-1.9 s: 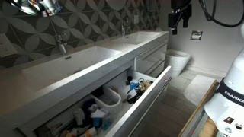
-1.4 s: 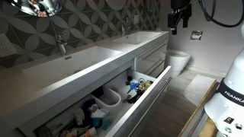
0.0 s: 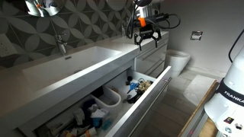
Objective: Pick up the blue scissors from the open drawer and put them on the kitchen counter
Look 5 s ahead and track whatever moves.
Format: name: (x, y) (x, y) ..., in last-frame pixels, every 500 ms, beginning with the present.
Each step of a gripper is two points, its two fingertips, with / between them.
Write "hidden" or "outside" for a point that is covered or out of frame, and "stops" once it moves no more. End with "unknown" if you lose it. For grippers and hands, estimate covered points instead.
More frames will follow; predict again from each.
gripper: (156, 47)/(142, 50) (146, 52)/(132, 55) (146, 52)/(132, 55) (144, 61)/(130, 63) (142, 69)/(129, 68) (144, 74)/(132, 71) (144, 77)/(132, 74) (142, 77)/(131, 74) (139, 81)/(128, 78) (136, 86)/(125, 83) (135, 88)/(125, 86)

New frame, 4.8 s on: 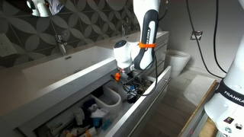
blue scissors: (133, 87) hidden hidden hidden hidden hidden hidden hidden hidden (128, 73) (130, 63)
gripper: (135, 88)/(125, 85) (135, 89)/(126, 87) (133, 89)/(129, 88) (132, 89)/(129, 88) (134, 90)/(127, 88) (132, 89)/(128, 88) (131, 88)/(128, 88) (129, 85)/(127, 84) (129, 79)/(126, 79) (129, 76)/(125, 76) (132, 64)/(128, 64)

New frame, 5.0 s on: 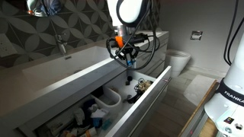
blue scissors: (130, 63) (132, 58) (133, 52) (141, 36) (139, 34) (135, 34) (126, 36) (122, 39) (120, 42) (118, 45) (118, 46)
gripper: (132, 64)/(128, 64) (132, 59)/(128, 59) (135, 53)/(132, 53) (141, 37)/(138, 37) (141, 34)/(138, 34) (137, 35)/(134, 35) (127, 38)/(124, 37) (120, 40)/(117, 40) (119, 44)/(116, 43) (119, 45)/(116, 45) (120, 46)/(116, 46)

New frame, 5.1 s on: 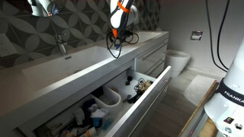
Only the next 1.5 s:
gripper: (120, 46)/(115, 46) (121, 41)/(111, 41) (119, 30)/(107, 29) (118, 29)/(105, 29)

